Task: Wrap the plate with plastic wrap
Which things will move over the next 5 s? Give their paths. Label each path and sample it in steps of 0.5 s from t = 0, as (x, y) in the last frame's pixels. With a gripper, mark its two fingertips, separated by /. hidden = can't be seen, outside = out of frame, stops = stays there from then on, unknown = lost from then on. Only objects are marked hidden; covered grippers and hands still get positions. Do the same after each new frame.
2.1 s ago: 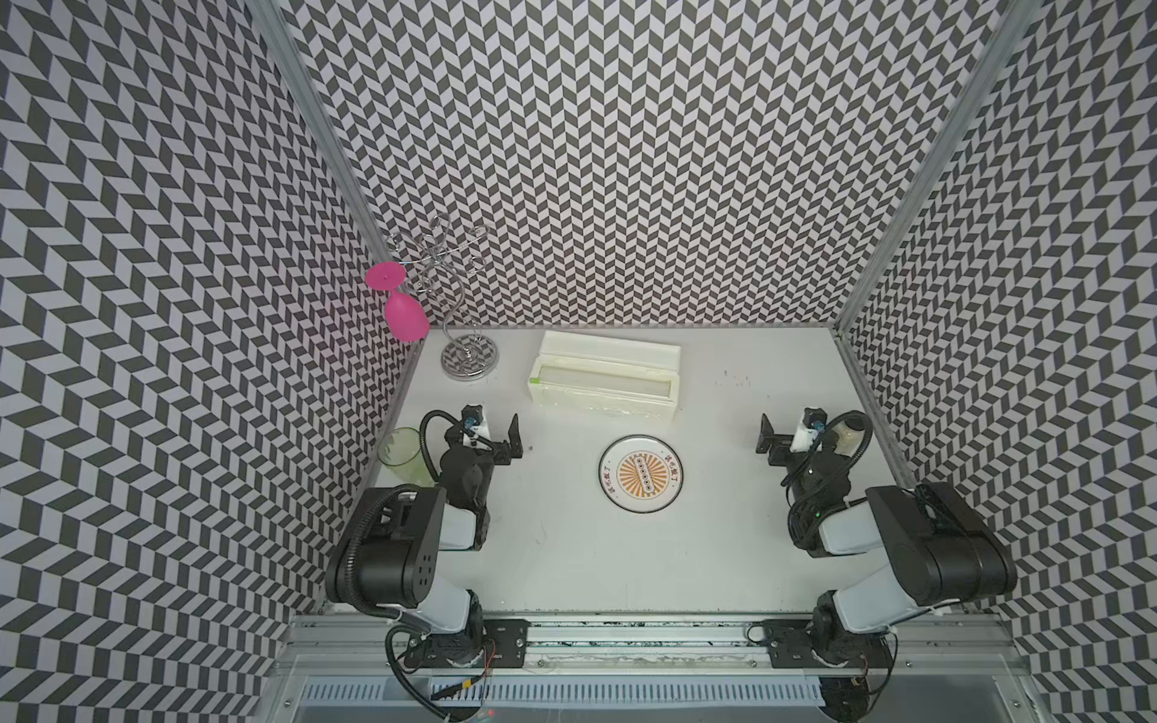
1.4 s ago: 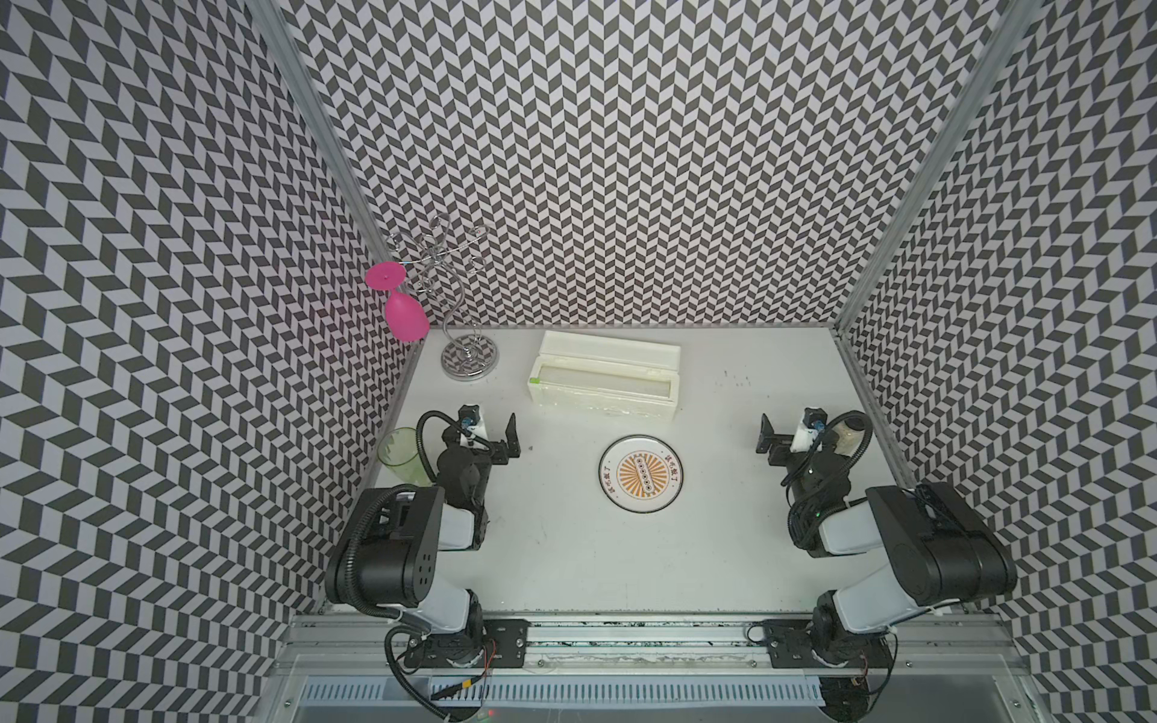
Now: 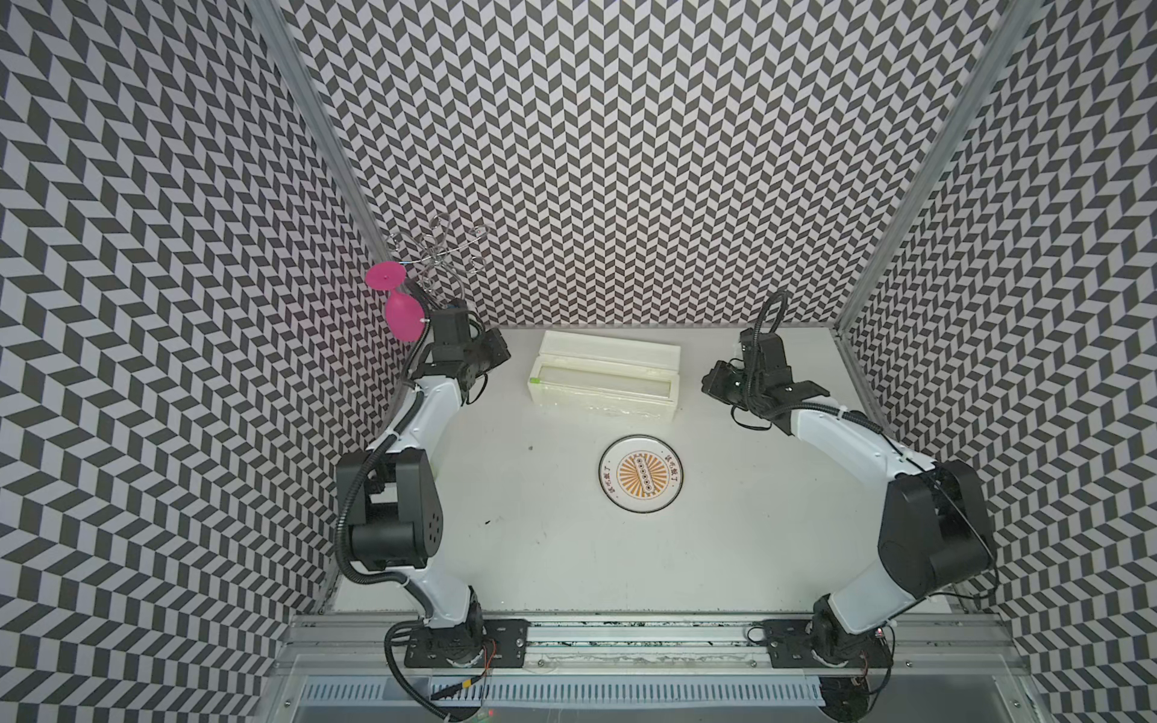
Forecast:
cream plastic wrap dispenser: (606, 376) (606, 376) (609, 376) (631, 380) (649, 383) stops
clear plastic wrap sheet: (602, 398) (602, 398) (606, 398) (630, 404) (649, 408) stops
green slide cutter: (535, 381) (535, 381) hidden hidden (580, 401) stops
robot's left gripper: (503, 342)/(503, 342) (503, 364)/(528, 350) (541, 376)/(566, 363) (570, 393)/(594, 383) (551, 411)/(574, 398) (587, 461)/(607, 454) (607, 475)/(621, 472) (594, 464)/(611, 458) (587, 438)/(608, 428) (589, 429)/(608, 419) (589, 426)/(609, 417)
robot's right gripper: (702, 379)/(703, 379) (660, 374)/(691, 385) (651, 381)/(682, 390) (686, 388)/(716, 399) (709, 413)/(735, 425) (699, 417)/(719, 427) (695, 415)/(711, 422) (698, 418)/(706, 421) (703, 419)/(703, 419) (704, 410)/(707, 412) (699, 408)/(710, 417)

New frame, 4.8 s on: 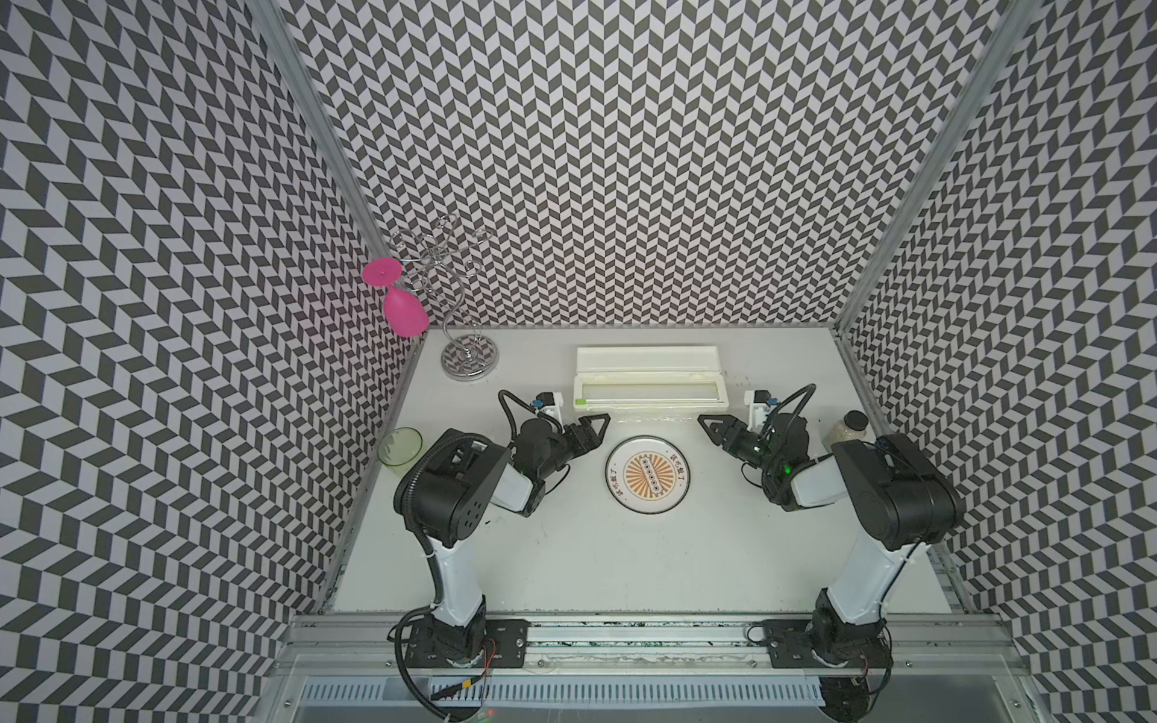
clear plastic wrap sheet: (651, 408) (653, 405) (653, 405) (651, 406) (651, 404) (651, 395) (649, 375) (648, 365) (651, 405) (649, 459) (647, 470)
robot's left gripper: (589, 426)/(609, 416) (588, 426)/(609, 417) (588, 421)/(609, 411) (585, 427)/(606, 416) (590, 416)/(605, 406) (592, 404)/(592, 404) (595, 347)/(595, 347) (581, 312)/(581, 312) (578, 410)/(578, 410) (584, 500)/(584, 500) (578, 519)/(578, 519)
robot's right gripper: (699, 417)/(710, 425) (701, 410)/(709, 416) (707, 410)/(708, 410) (709, 404)/(709, 405) (706, 404)/(707, 404) (707, 399)/(707, 400) (711, 345)/(711, 345) (728, 309)/(728, 309) (733, 414)/(733, 414) (724, 513)/(725, 513) (724, 543)/(725, 544)

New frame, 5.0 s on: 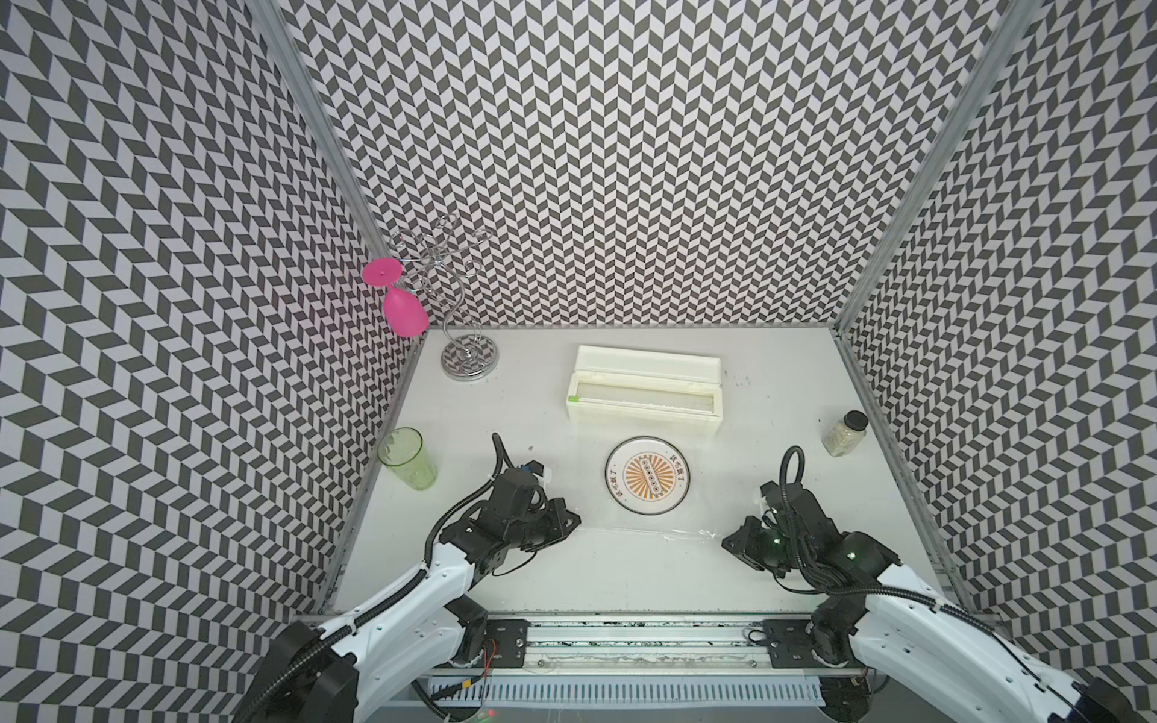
robot's left gripper: (578, 519)/(578, 519) (578, 531)/(578, 531) (583, 511)/(583, 511) (596, 474)/(596, 474) (574, 468)/(587, 463) (587, 469)/(609, 462) (598, 482)/(619, 477) (605, 472)/(622, 466) (615, 484)/(622, 479) stops
robot's right gripper: (724, 543)/(725, 544) (719, 551)/(720, 552) (722, 531)/(723, 532) (710, 490)/(711, 490) (703, 486)/(704, 486) (701, 485)/(701, 486) (700, 485)/(701, 485) (687, 476)/(688, 477) (681, 477)/(681, 477) (694, 479)/(706, 488) (682, 484)/(701, 496)

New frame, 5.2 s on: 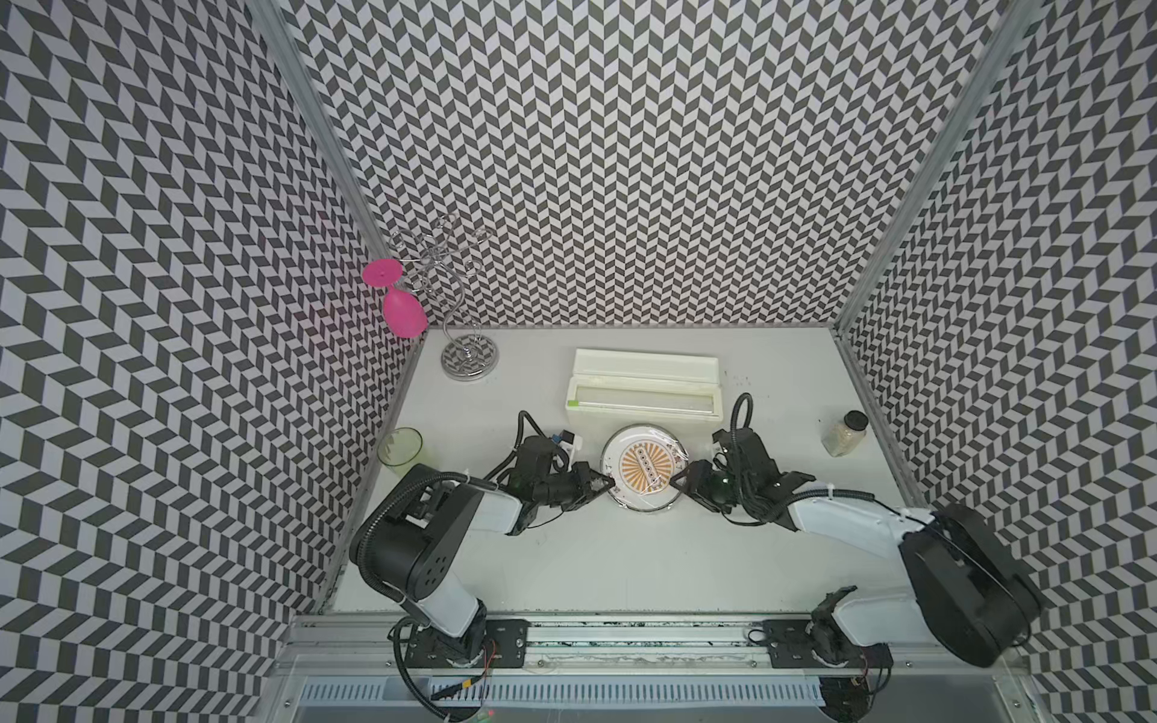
white plate with orange pattern: (644, 468) (647, 463) (647, 460) (646, 448) (645, 429) (641, 432) (635, 470) (628, 514) stops
clear plastic wrap sheet: (644, 455) (645, 452) (645, 451) (645, 441) (644, 426) (642, 429) (637, 457) (632, 481) stops
robot's left gripper: (614, 484)/(615, 483) (618, 481)/(618, 481) (618, 474)/(618, 474) (617, 477)/(617, 476) (615, 463)/(615, 463) (611, 434)/(612, 433) (598, 491)/(599, 491) (590, 527)/(591, 526) (583, 531)/(584, 530) (589, 525)/(590, 524) (574, 504)/(589, 496)
robot's right gripper: (670, 482)/(683, 491) (655, 476)/(663, 483) (660, 473)/(665, 477) (664, 459)/(678, 471) (668, 449)/(669, 450) (672, 414)/(673, 415) (661, 476)/(663, 477) (654, 516)/(655, 517) (659, 523)/(665, 528) (675, 478)/(698, 485) (640, 404)/(662, 400)

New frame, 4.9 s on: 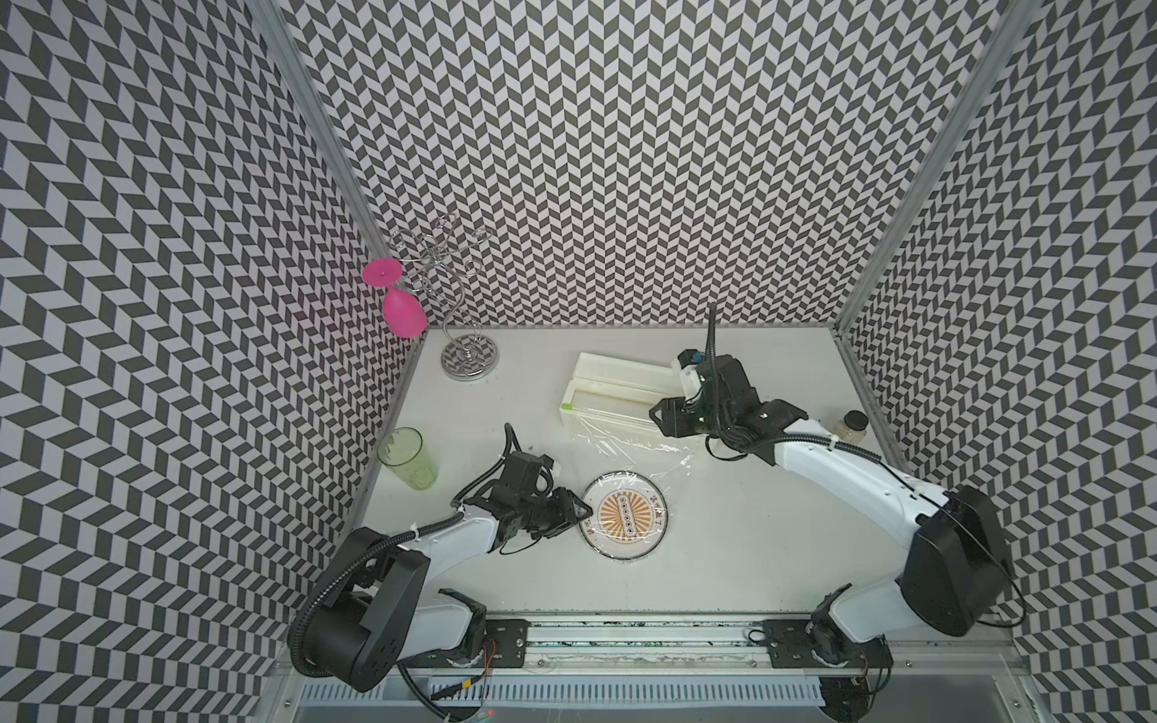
robot's left gripper: (579, 518)/(591, 512) (541, 393)/(561, 387) (562, 387)/(579, 384) (567, 392)/(576, 390) stops
robot's right gripper: (649, 414)/(672, 411) (609, 388)/(629, 379) (571, 393)/(584, 383) (569, 402)/(576, 395) (564, 405)/(569, 399) (561, 411)/(565, 406) (562, 411)/(564, 408) (565, 412)/(567, 409) (575, 413)/(576, 410) (597, 418)/(599, 415) (629, 424)/(631, 421)

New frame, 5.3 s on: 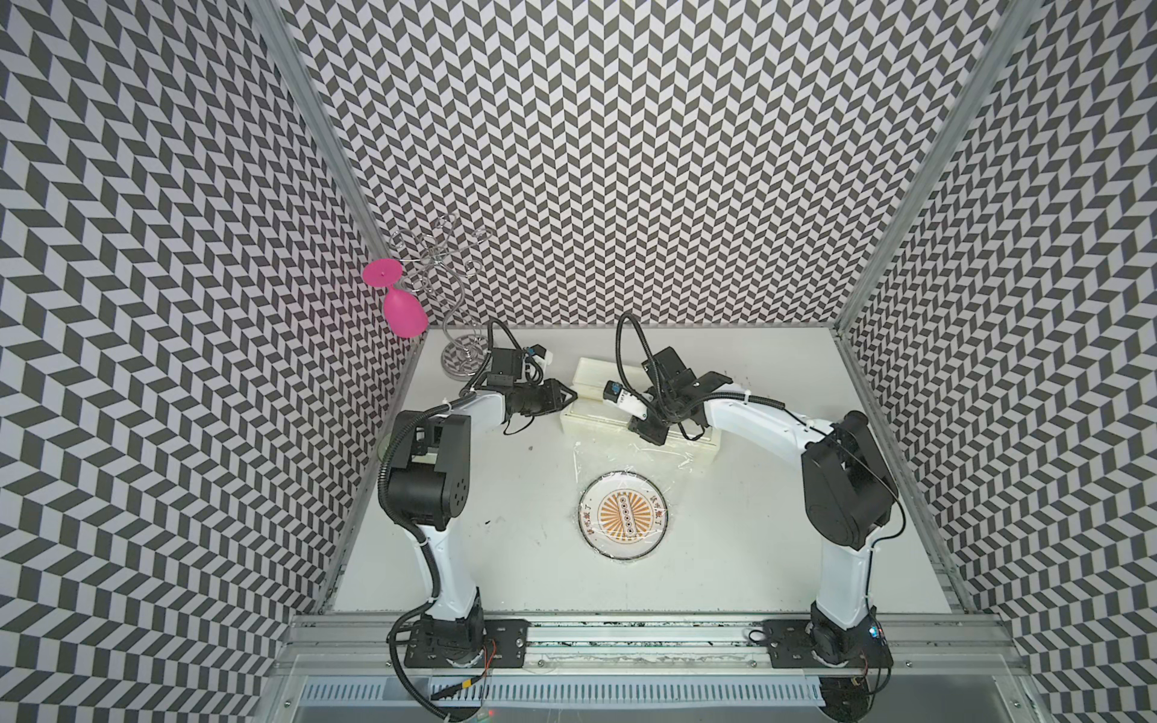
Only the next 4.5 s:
robot's right gripper: (633, 425)/(634, 422) (643, 426)/(644, 423) (658, 427)/(660, 424) (656, 408)/(668, 398) (660, 412)/(681, 414) (647, 416)/(665, 418) (648, 419)/(664, 421) (649, 422)/(663, 424) (653, 422)/(662, 423) (678, 426)/(686, 428)

